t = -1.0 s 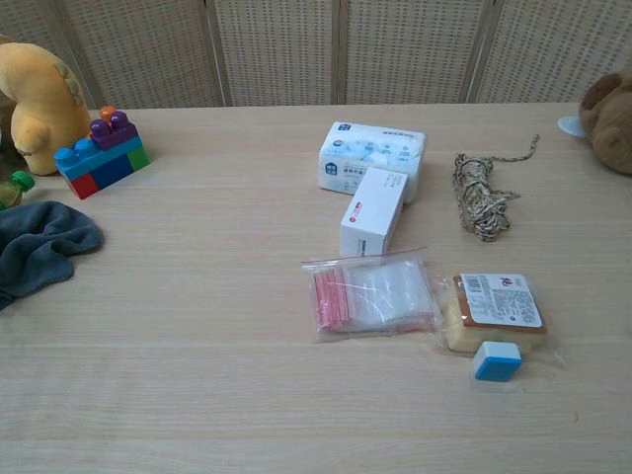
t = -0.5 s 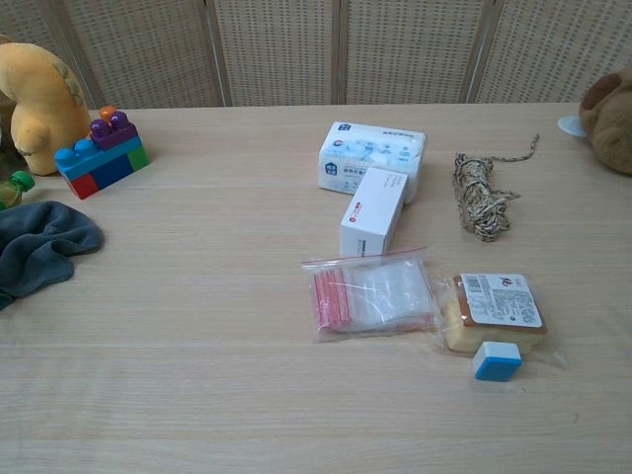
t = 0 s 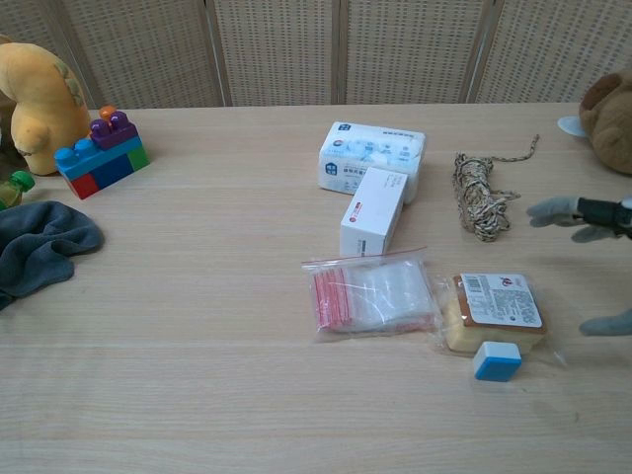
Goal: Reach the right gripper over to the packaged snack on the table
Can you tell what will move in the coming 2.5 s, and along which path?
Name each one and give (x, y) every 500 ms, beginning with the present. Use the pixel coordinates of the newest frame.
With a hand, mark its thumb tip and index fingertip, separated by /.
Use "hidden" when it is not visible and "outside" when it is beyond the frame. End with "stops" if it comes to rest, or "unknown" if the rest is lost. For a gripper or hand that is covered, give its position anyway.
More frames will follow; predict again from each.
packaged cake snack: (496, 314) (496, 314) (496, 314) (495, 314) (502, 281) (508, 238)
blue and white eraser: (497, 361) (497, 361) (496, 361) (486, 365) stops
right robot hand: (581, 328)/(527, 211) (529, 346)/(486, 240) (512, 342)/(475, 241) (499, 341)/(468, 267) (497, 299)/(485, 236) (502, 256)/(492, 192)

